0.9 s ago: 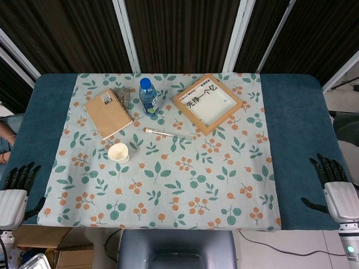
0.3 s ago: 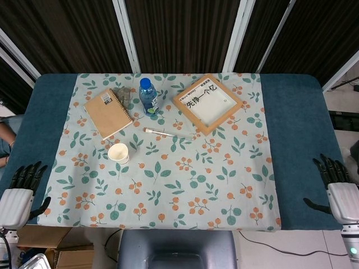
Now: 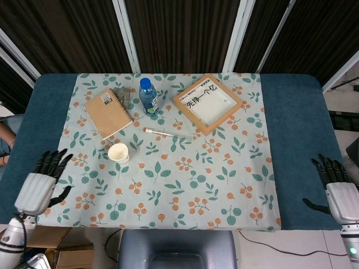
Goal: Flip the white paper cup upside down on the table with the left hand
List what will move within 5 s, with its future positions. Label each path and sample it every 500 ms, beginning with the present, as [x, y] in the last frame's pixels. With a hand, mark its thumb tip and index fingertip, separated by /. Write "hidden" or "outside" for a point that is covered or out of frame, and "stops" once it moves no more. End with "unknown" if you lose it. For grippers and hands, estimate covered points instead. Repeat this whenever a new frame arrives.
white paper cup: [119, 154] hidden hidden hidden [119, 154] [119, 154] [132, 157] [143, 162] [143, 167] [141, 167] [142, 164]
left robot hand: [70, 187]/[72, 155] [115, 175]/[127, 148] [128, 168]/[143, 143] [124, 166]/[138, 141] [121, 164]/[133, 143] [121, 162]/[131, 146] [132, 162]/[139, 148] [141, 166]/[143, 154] [141, 172]/[143, 157] [140, 175]/[141, 150] [140, 180]/[148, 151]
right robot hand: [303, 199]/[311, 159] [305, 201]/[315, 161] [309, 201]/[319, 161] [311, 200]/[321, 161] [311, 200]/[322, 161] [310, 201]/[320, 162] [309, 201]/[318, 162] [307, 202]/[316, 162] [306, 202]/[314, 163] [307, 201]/[315, 162] [308, 200]/[317, 161]

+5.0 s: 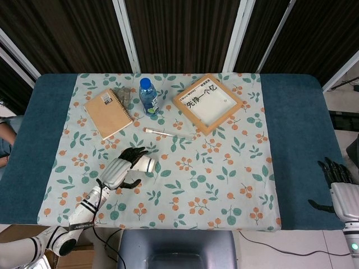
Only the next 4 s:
white paper cup: [142, 164] [142, 164] [142, 164] [142, 164] [144, 163] [151, 157] [146, 160] [145, 161] [142, 168]
left robot hand: [140, 180]/[148, 151] [139, 178]/[158, 155] [140, 177]/[158, 154] [141, 174]/[156, 156] [143, 171]/[156, 156] [154, 165]/[159, 148] [150, 164]/[151, 148] [150, 166]/[151, 149] [148, 166]/[144, 138]

